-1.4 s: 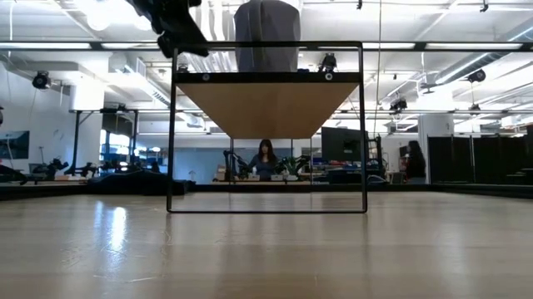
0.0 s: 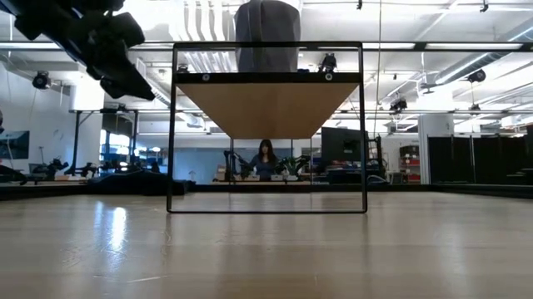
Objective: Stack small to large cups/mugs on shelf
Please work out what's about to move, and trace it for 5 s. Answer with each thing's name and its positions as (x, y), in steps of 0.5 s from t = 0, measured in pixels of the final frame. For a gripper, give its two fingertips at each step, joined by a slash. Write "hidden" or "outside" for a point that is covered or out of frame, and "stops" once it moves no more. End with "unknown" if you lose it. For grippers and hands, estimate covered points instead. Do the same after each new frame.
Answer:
robot's left gripper: (152, 92)/(149, 85) (160, 53)/(157, 42) outside outside outside outside outside outside (134, 32)/(127, 19) (142, 97)/(141, 88) (143, 98)/(142, 92)
robot's right gripper: outside outside outside outside outside outside outside outside outside (434, 47)/(428, 53) (427, 70)/(423, 75)

